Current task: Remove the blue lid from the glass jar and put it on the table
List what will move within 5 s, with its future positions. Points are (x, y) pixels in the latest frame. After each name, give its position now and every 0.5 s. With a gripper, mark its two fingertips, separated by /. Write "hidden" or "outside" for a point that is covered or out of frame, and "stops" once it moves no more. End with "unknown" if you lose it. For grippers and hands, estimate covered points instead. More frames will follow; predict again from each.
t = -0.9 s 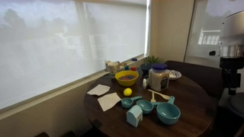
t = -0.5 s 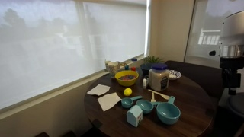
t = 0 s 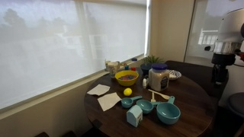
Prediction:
gripper: (214, 83)/(217, 88) (189, 70)/(187, 72) (181, 68)/(178, 69) (180, 67)/(176, 65) (178, 66)/(174, 62) (172, 67)/(167, 62) (168, 66)/(164, 61) (166, 67)/(162, 60) stops

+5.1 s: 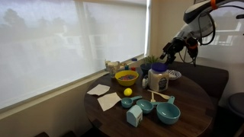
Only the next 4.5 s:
blue lid: (159, 67) (158, 67) (158, 67) (155, 71) (148, 81) (141, 91) (137, 97) stops
gripper: (165, 67)/(162, 60) (165, 68)/(163, 65) (165, 68)/(164, 66) (164, 66)/(163, 64) (161, 62)/(160, 61) (160, 62)/(160, 60) (161, 61)/(160, 60) (161, 54)/(160, 51) (169, 43)/(166, 41) (170, 41)/(167, 42)

